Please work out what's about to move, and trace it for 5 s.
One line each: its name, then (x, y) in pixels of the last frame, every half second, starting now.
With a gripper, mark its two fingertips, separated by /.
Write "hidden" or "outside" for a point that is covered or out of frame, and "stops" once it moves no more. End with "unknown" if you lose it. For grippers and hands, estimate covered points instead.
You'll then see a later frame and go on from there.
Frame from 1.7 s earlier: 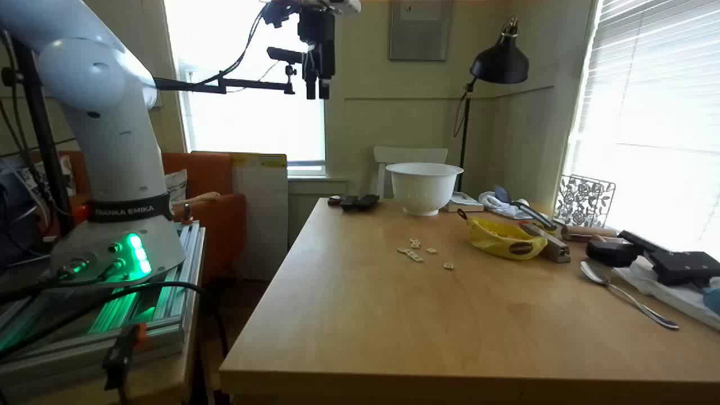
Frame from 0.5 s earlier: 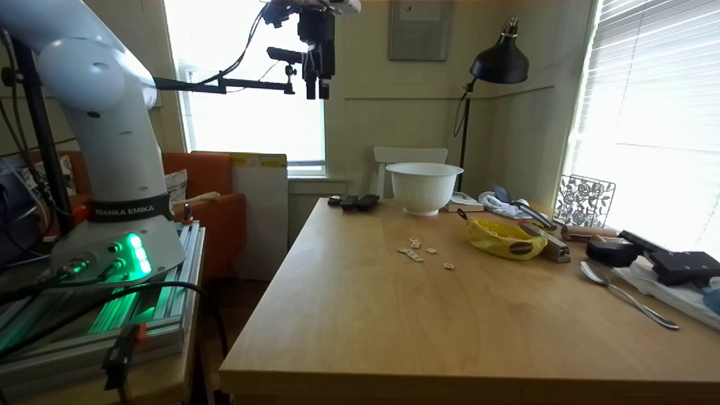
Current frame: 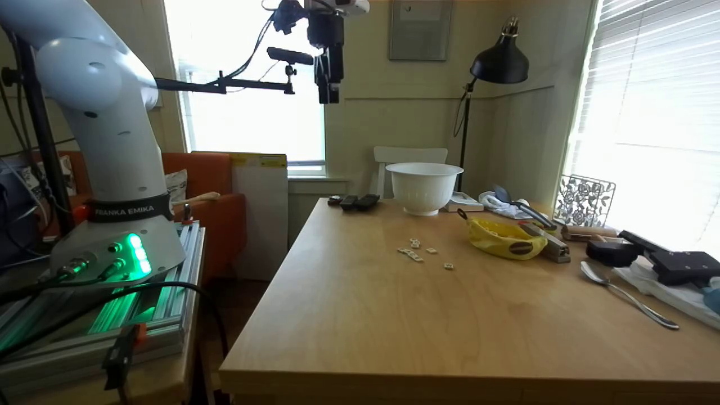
gripper: (335, 103)/(326, 103) (367, 138)/(356, 133) (373, 174)/(361, 165) (374, 174)/(361, 164) (386, 183)/(374, 174) (386, 208)/(378, 201) (394, 228)/(392, 226) (399, 240)/(399, 240) (403, 243)/(403, 243) stops

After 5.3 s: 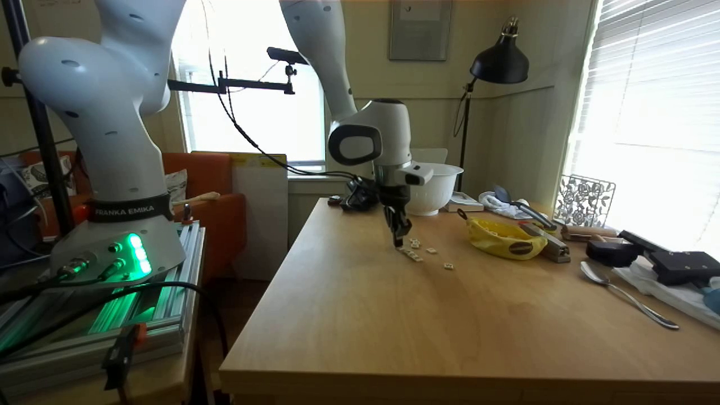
cream letter tile: (401, 249) (393, 242) (391, 240) stops
gripper: (399, 245)/(399, 244) (392, 239)/(392, 239) (387, 235)/(387, 235) (395, 228)/(395, 228) (408, 229)/(408, 229) (414, 237)/(414, 237) (415, 241)/(415, 241) stops

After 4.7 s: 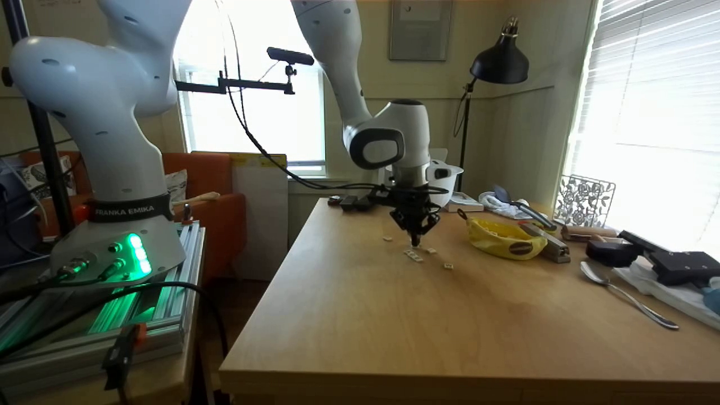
cream letter tile: (415, 245) (415, 246) (414, 247) (412, 247) (407, 247) (405, 249) (402, 250) (400, 250) stops
gripper: (416, 244)/(416, 244) (416, 247)/(416, 247) (414, 248)/(414, 247) (413, 246)/(413, 246) (408, 246)/(408, 246) (405, 245)/(405, 245) (403, 247)/(402, 247) (400, 248)/(400, 248) stops

